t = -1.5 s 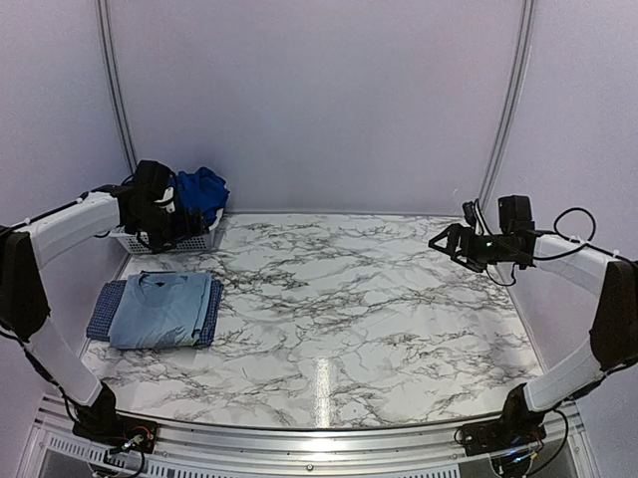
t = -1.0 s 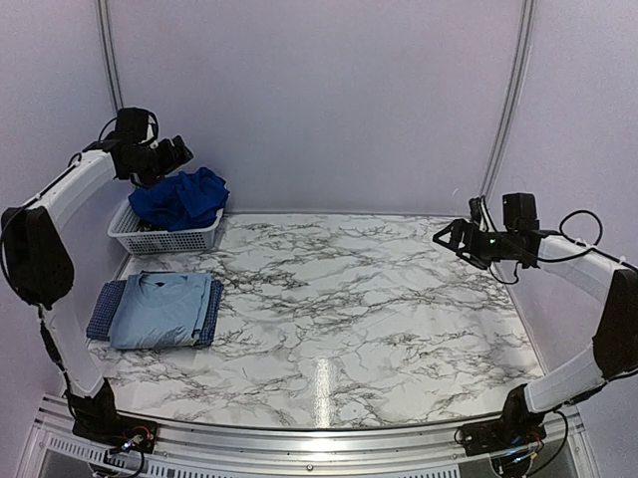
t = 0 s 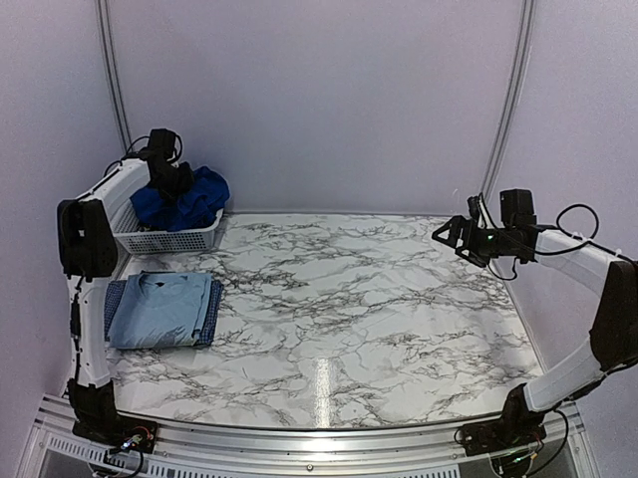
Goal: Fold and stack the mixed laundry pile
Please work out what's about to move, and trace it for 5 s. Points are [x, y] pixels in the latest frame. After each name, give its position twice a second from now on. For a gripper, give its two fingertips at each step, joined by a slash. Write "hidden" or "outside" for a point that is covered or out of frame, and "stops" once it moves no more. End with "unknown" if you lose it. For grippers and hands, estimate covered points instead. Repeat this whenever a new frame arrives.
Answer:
blue pleated skirt: [183, 201] [243, 260] [302, 319] [326, 344] [325, 344] [322, 309] [319, 221] [308, 327] [307, 334] stops
robot's left gripper: [189, 187]/[189, 187] [246, 103]/[246, 103] [298, 186]/[298, 186] [236, 265]/[267, 271] [271, 278]/[295, 276] [304, 208]/[304, 208] [339, 214]/[348, 222] [271, 248]/[302, 261] [311, 316]/[326, 348] [298, 310]/[310, 350] [306, 319]/[311, 362]
robot's right gripper: [433, 235]/[455, 251] [431, 235]/[451, 250] [439, 234]/[458, 248] [403, 271]/[422, 281] [358, 289]/[378, 298] [399, 258]/[416, 275] [424, 233]/[439, 251] [396, 268]/[412, 281] [389, 291]/[406, 301] [396, 286]/[413, 297] [404, 282]/[421, 295]

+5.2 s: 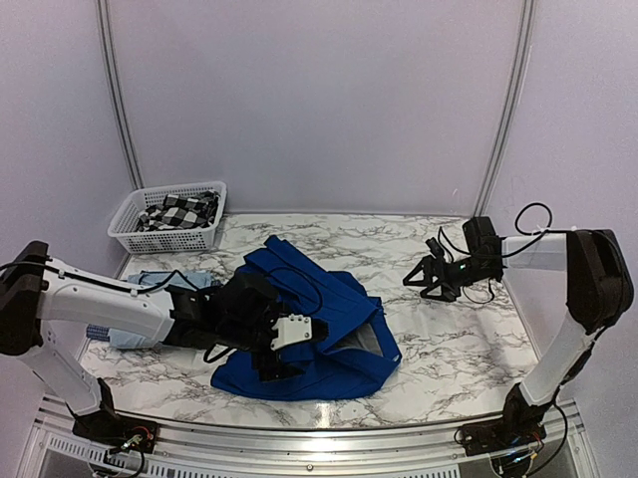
blue pleated skirt: [307, 334] [306, 330] [297, 329] [287, 325] [280, 322] [281, 321] [299, 305] [319, 270] [337, 236] [328, 223] [318, 253]
robot's left gripper: [301, 328]/[304, 373] [334, 325]/[334, 325] [276, 354]/[276, 354] [270, 351]/[270, 351] [260, 323]/[260, 323] [261, 323]/[261, 323] [253, 279]/[253, 279] [268, 156]/[268, 156] [277, 142]/[277, 142] [285, 106]/[285, 106] [284, 298]/[300, 343]
robot's right gripper: [405, 282]/[421, 294] [406, 287]/[422, 298] [398, 307]/[411, 314] [368, 309]/[378, 315] [360, 322]/[370, 326] [352, 323]/[358, 324] [391, 298]/[391, 298] [436, 147]/[436, 147] [430, 139]/[430, 139] [420, 107]/[420, 107] [433, 278]/[462, 289]

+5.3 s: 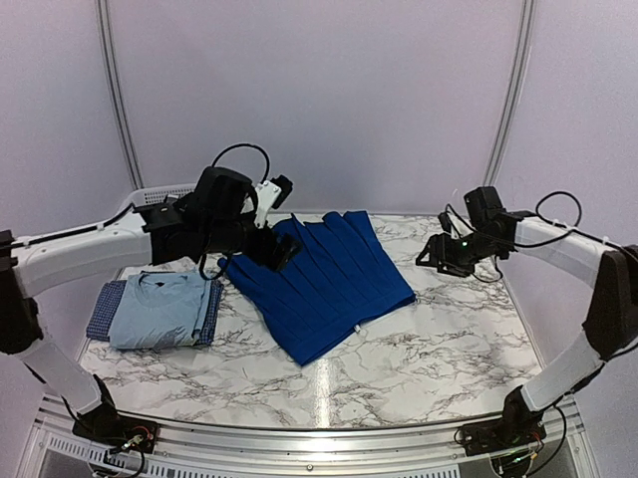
blue pleated skirt: [319, 280] [323, 284] [340, 305] [338, 321] [332, 325] [327, 330] [327, 330] [327, 330] [335, 318] [338, 311] [336, 322]
robot's left gripper: [267, 227]/[300, 249] [269, 281]/[287, 291] [320, 351]/[328, 363] [295, 307]/[306, 315] [290, 375]/[295, 384] [271, 226]/[293, 231] [265, 236]/[287, 236] [283, 248]/[296, 247] [289, 228]/[289, 228] [280, 232]/[280, 232] [266, 336]/[266, 336]
robot's right gripper: [416, 262]/[435, 269] [373, 285]/[385, 288] [396, 279]/[408, 282] [386, 276]/[397, 278] [362, 296]/[372, 296] [399, 259]/[418, 260] [395, 280]/[411, 280] [401, 284]/[402, 284] [401, 257]/[401, 257] [404, 268]/[404, 268] [402, 333]/[402, 333]

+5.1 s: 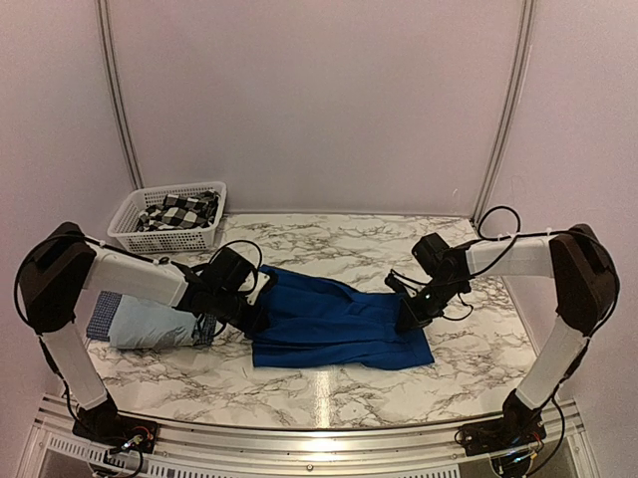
blue pleated skirt: [336, 325] [331, 305] [350, 306] [360, 304] [351, 296] [348, 299] [335, 293] [325, 294] [324, 307] [326, 315] [334, 290]
robot's left gripper: [266, 324]/[266, 324] [248, 267]/[266, 271] [281, 311]/[301, 327] [300, 316]/[300, 316] [304, 268]/[304, 268] [267, 324]/[267, 324] [252, 269]/[257, 271] [224, 263]/[256, 263] [233, 367]/[263, 356] [257, 370]/[271, 361] [279, 344]/[279, 344]
robot's right gripper: [397, 331]/[397, 331] [387, 298]/[387, 298] [423, 277]/[423, 277] [434, 289]/[446, 299] [415, 276]/[431, 280] [408, 279]/[424, 281] [413, 272]/[435, 273] [408, 301]/[414, 302] [398, 342]/[398, 342] [402, 359]/[410, 363] [406, 343]/[406, 343]

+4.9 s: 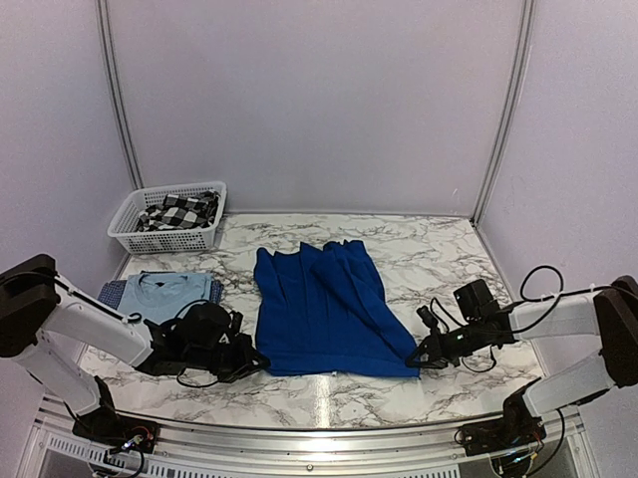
blue pleated skirt: [327, 316] [356, 215] [355, 243] [329, 181] [330, 264] [334, 293] [335, 303] [337, 313] [337, 313] [339, 309] [341, 305]
robot's left gripper: [269, 363]/[269, 363] [284, 144]/[284, 144] [263, 147]/[263, 147] [267, 118]/[267, 118] [261, 268]/[271, 262] [242, 266]/[275, 262] [272, 284]/[287, 288] [247, 334]/[275, 342] [243, 374]/[266, 367] [273, 331]/[286, 324] [277, 376]/[296, 369]
robot's right gripper: [407, 362]/[407, 362] [448, 137]/[448, 137] [451, 143]/[451, 143] [405, 126]/[405, 126] [417, 247]/[424, 255] [416, 264]/[433, 273] [388, 306]/[398, 310] [422, 296]/[436, 305] [430, 335]/[441, 341] [431, 343]/[431, 343] [433, 355]/[433, 355]

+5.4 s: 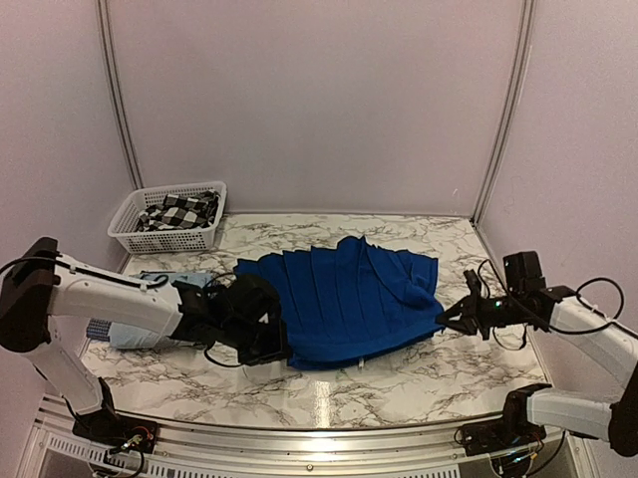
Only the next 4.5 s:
blue pleated skirt: [343, 302] [354, 232] [343, 216] [337, 197] [340, 224] [344, 266] [349, 308] [349, 324] [344, 326] [334, 314]
robot's left gripper: [291, 351]/[291, 351] [279, 151]/[279, 151] [276, 151]/[276, 151] [268, 171]/[268, 171] [230, 301]/[262, 295] [262, 276]/[294, 280] [292, 335]/[309, 344] [315, 310]/[338, 316] [283, 348]/[298, 355] [270, 337]/[291, 342]
robot's right gripper: [437, 319]/[437, 319] [464, 122]/[464, 122] [427, 143]/[427, 143] [428, 154]/[428, 154] [437, 256]/[456, 275] [372, 309]/[392, 319] [415, 298]/[430, 312] [415, 251]/[429, 260] [403, 308]/[416, 314] [372, 269]/[385, 275]

